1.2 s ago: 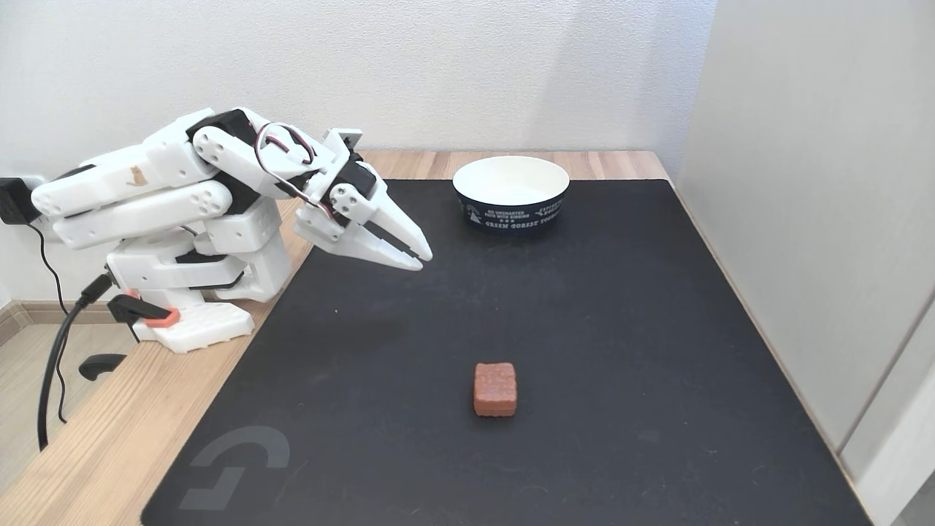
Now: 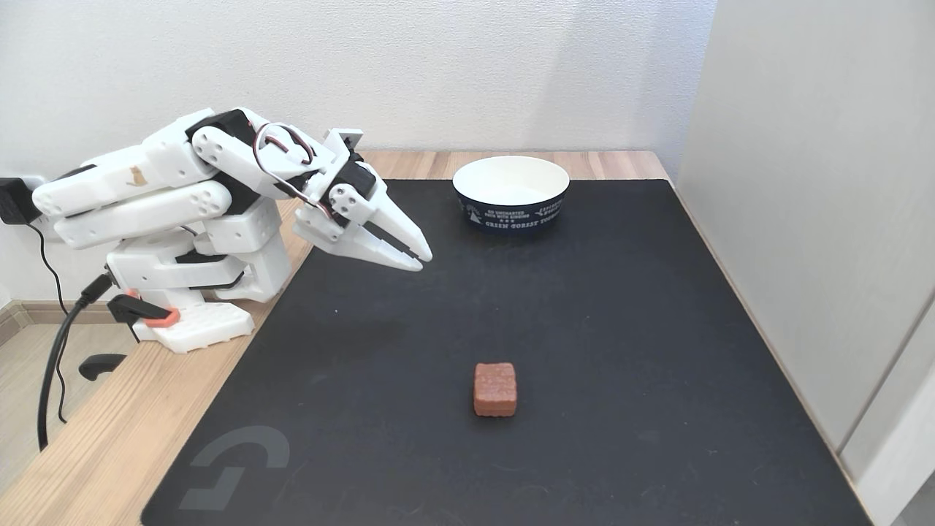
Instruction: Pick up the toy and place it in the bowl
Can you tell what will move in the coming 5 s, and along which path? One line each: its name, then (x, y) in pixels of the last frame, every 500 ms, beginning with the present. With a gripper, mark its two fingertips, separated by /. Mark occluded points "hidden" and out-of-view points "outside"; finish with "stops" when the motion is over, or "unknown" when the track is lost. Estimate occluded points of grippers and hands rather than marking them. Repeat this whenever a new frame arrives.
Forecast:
reddish-brown toy cube: (495, 390) (495, 390) (495, 390) (495, 390) (495, 390) (495, 390) (495, 390) (497, 390) (496, 391) (516, 306) (545, 167)
gripper: (424, 267)/(424, 267) (426, 269)/(455, 235) (413, 266)/(459, 217) (400, 244)/(470, 217) (432, 323)/(521, 327) (450, 379)/(535, 383) (451, 394)/(533, 394) (448, 401)/(532, 403) (452, 405)/(466, 405) (490, 365)/(499, 365) (531, 172)/(537, 168)

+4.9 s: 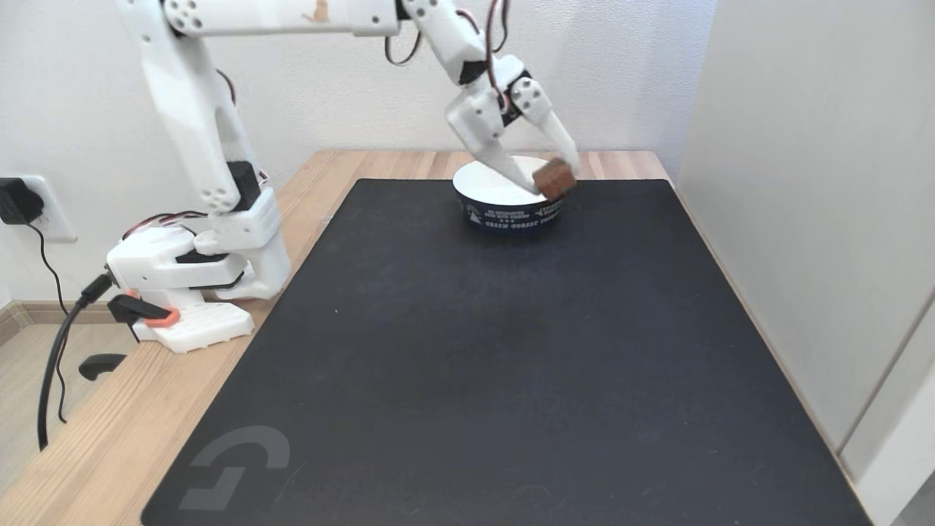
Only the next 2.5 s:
reddish-brown toy cube: (554, 178) (511, 124) (517, 209) stops
gripper: (542, 192)/(549, 187) (504, 138)/(508, 134) (483, 179)/(510, 159) (512, 158)/(512, 158) (457, 230)/(457, 230) (428, 260)/(428, 260)

